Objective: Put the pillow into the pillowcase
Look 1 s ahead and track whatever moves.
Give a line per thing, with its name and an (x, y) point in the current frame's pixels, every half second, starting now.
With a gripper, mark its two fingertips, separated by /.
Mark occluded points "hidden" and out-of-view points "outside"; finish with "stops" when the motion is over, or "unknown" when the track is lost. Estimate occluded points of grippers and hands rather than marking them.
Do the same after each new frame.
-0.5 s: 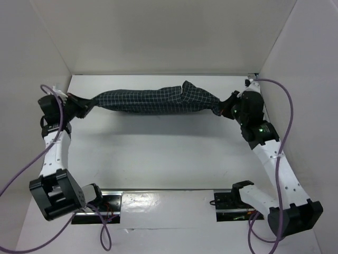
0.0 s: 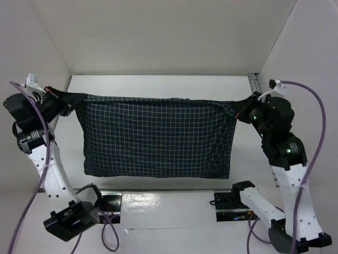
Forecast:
dark plaid pillow in pillowcase: (156, 137) (156, 124) (156, 123)
robot's left gripper: (84, 94)/(84, 94) (95, 107)/(102, 100) (104, 119)/(118, 112)
robot's right gripper: (234, 102)/(234, 102) (213, 105)/(226, 111) (209, 114)/(226, 121)

